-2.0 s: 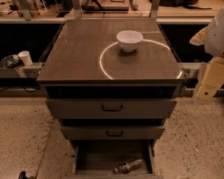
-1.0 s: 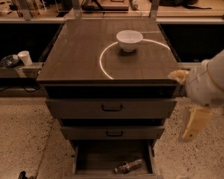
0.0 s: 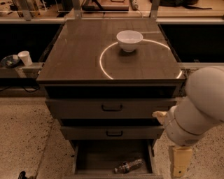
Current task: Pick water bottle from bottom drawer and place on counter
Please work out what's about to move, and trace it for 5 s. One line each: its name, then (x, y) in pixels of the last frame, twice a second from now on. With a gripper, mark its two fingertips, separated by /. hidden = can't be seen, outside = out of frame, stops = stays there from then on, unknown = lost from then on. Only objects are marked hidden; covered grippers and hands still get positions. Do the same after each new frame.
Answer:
robot gripper with yellow fingers: (153, 114)/(177, 178) (145, 120)/(173, 178) (138, 126)/(170, 178) (136, 128)/(166, 177) (133, 131)/(162, 174) (131, 133)/(158, 173) (130, 134)/(157, 173) (125, 141)/(147, 177) (120, 146)/(142, 178) (119, 147)/(140, 178) (125, 147)/(144, 178)

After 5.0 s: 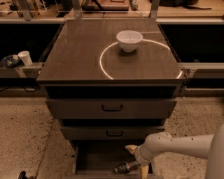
robot gripper with yellow fingers: (125, 147)/(144, 178) (124, 149)/(142, 178) (124, 151)/(140, 178) (124, 153)/(137, 177) (125, 156)/(135, 175) (125, 156)/(135, 176) (125, 157)/(135, 176) (126, 157)/(136, 175) (127, 155)/(137, 173) stops

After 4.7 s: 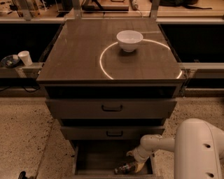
clear plastic water bottle: (129, 167) (129, 167) (129, 167) (129, 167) (128, 167) (134, 167) (139, 166) (144, 163) (151, 157) (157, 150) (169, 137)
robot gripper with yellow fingers: (126, 155)/(136, 172) (126, 156)/(135, 173) (125, 157)/(134, 173) (125, 159)/(132, 173) (124, 163)/(129, 172) (130, 161)/(135, 172) (136, 160)/(141, 172) (141, 156)/(147, 170) (148, 150)/(154, 164) (154, 143)/(161, 158) (165, 130)/(173, 145)

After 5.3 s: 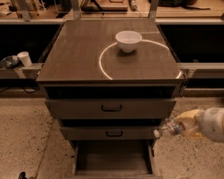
clear plastic water bottle: (179, 127) (183, 110) (188, 93) (184, 77) (161, 61) (139, 57) (128, 55) (127, 57) (126, 59) (126, 61) (126, 61)
robot gripper with yellow fingers: (174, 120)/(182, 135) (178, 103)/(189, 118) (183, 86)/(195, 102) (178, 69)/(191, 85) (154, 52)/(167, 67) (133, 49)/(145, 63) (124, 48)/(134, 62) (123, 50)/(132, 64) (123, 53)/(132, 66) (123, 55)/(132, 68) (122, 50)/(135, 71)

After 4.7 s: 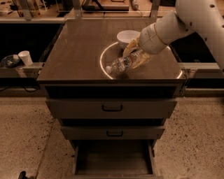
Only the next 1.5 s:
robot gripper with yellow fingers: (123, 56)/(132, 68) (121, 47)/(136, 72) (119, 39)/(140, 76) (118, 33)/(143, 78)

